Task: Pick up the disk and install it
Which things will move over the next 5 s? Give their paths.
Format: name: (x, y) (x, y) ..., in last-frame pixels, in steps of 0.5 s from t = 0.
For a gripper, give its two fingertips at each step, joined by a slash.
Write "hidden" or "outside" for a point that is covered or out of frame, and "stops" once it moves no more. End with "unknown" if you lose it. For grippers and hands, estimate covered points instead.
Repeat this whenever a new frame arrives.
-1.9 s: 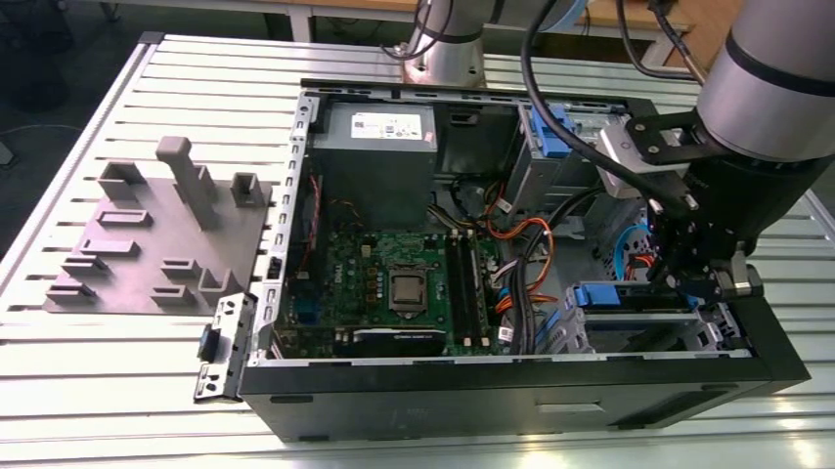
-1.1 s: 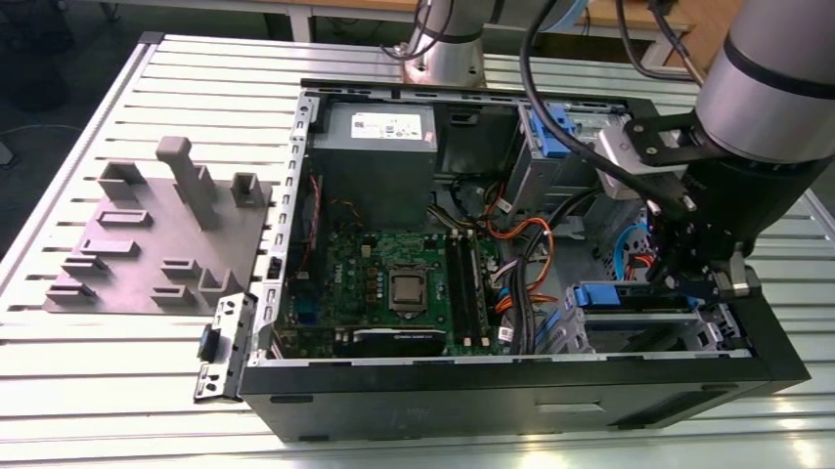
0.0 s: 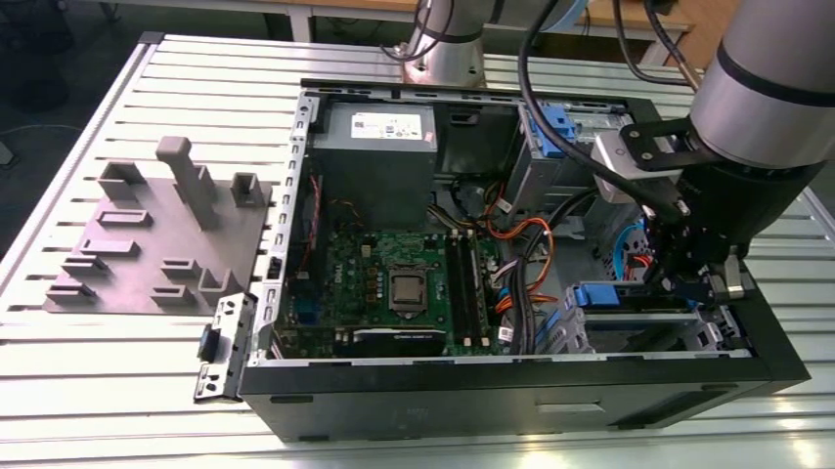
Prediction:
gripper: (658, 284)/(661, 290) (658, 284)/(661, 290) (660, 276)/(666, 289) (664, 271)/(670, 285) (665, 274)/(668, 280) (667, 277)/(667, 277) (667, 277)/(667, 277) (667, 277)/(667, 277) (666, 277)/(666, 277) (663, 274)/(663, 275) (664, 264)/(665, 265)

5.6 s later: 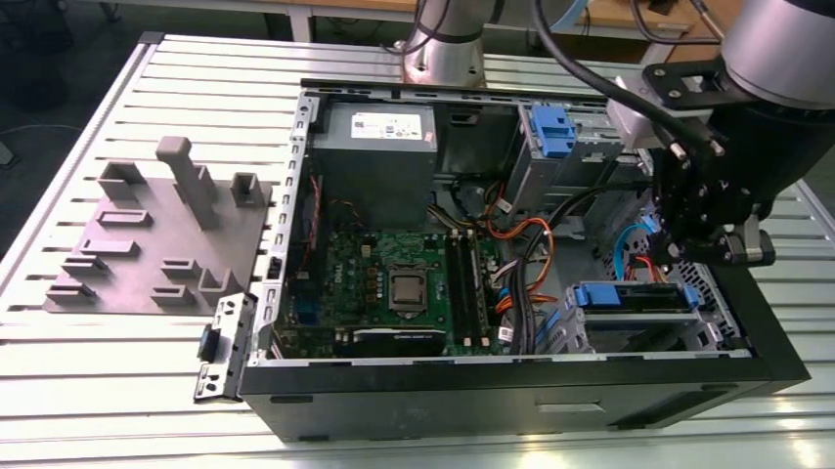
gripper: (664, 257)/(665, 257) (663, 251)/(663, 252) (661, 245)/(661, 246) (657, 236)/(658, 237) (656, 233)/(656, 233) (658, 233)/(658, 233) (657, 229)/(661, 238) (653, 222)/(662, 240) (650, 225)/(659, 243) (647, 229)/(656, 247) (649, 238)/(651, 243)

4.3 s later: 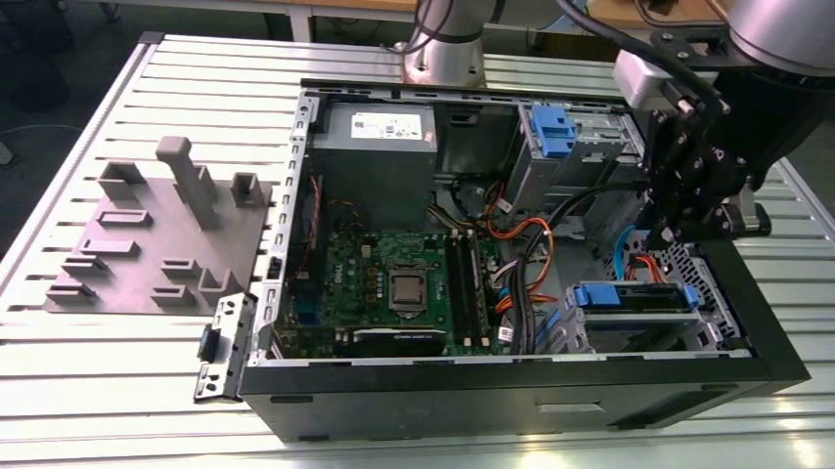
gripper: (648, 227)/(657, 245) (648, 236)/(652, 244) (648, 239)/(650, 245) (645, 245)/(647, 250) (640, 253)/(643, 258) (641, 269)/(644, 274) (639, 273)/(641, 279) stops

